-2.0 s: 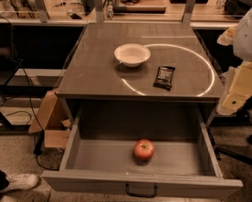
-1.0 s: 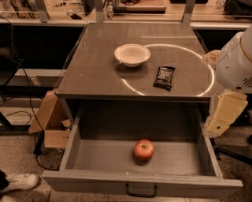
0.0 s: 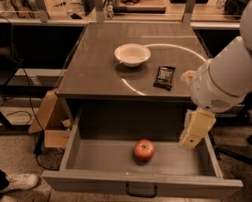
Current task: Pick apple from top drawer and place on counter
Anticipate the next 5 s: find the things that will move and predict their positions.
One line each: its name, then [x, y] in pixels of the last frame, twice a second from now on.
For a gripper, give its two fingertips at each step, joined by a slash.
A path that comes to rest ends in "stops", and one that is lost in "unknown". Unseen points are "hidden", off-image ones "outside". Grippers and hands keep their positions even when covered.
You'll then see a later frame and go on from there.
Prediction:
robot gripper: [185, 146]/[182, 78] [176, 147]/[175, 81] [172, 151]/[171, 85] [168, 156]/[167, 92] [163, 158]/[163, 96] [157, 158]/[160, 98] [147, 166]/[152, 108] [143, 165]/[149, 111] [143, 164]/[149, 111] [146, 164]/[151, 117] [144, 167]/[149, 122]

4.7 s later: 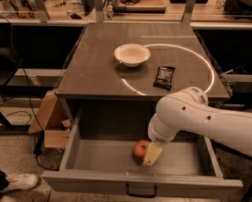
red apple: [144, 150] [144, 150] [144, 150] [144, 150] [144, 150] [144, 149] [144, 149] [144, 149] [147, 147] [151, 145] [157, 144]
robot gripper: [147, 165]/[152, 120] [142, 168]/[148, 123] [141, 170]/[146, 126] [141, 170]/[146, 127] [141, 171]/[146, 128] [140, 164]/[145, 136] [141, 161]/[144, 140] [141, 161]/[144, 140] [142, 160]/[147, 139] [146, 157]/[151, 137] [151, 156]/[157, 135]

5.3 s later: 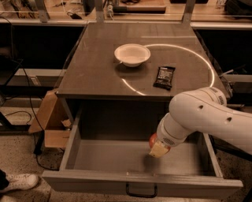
red apple: [160, 143] [159, 140] [156, 137] [155, 130] [148, 122] [138, 113] [134, 101] [129, 86] [128, 77] [123, 70] [113, 68]
robot gripper: [154, 156]/[160, 134] [153, 154]/[158, 129] [152, 153]/[154, 124] [150, 146]/[153, 117] [143, 138]/[146, 109] [133, 129]/[136, 100] [129, 118]/[132, 88] [124, 102]/[128, 74] [123, 91]/[127, 66] [119, 83]/[123, 60] [109, 81]/[113, 58]

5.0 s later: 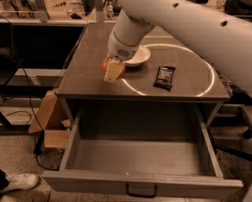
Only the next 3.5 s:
red apple: [113, 68] [103, 71] [101, 72] [101, 71] [99, 70] [97, 72] stops
robot gripper: [109, 81]/[113, 58] [99, 84]/[102, 61] [97, 85]/[100, 62] [98, 84]/[100, 61] [96, 82]/[98, 60] [94, 85]/[97, 63] stops

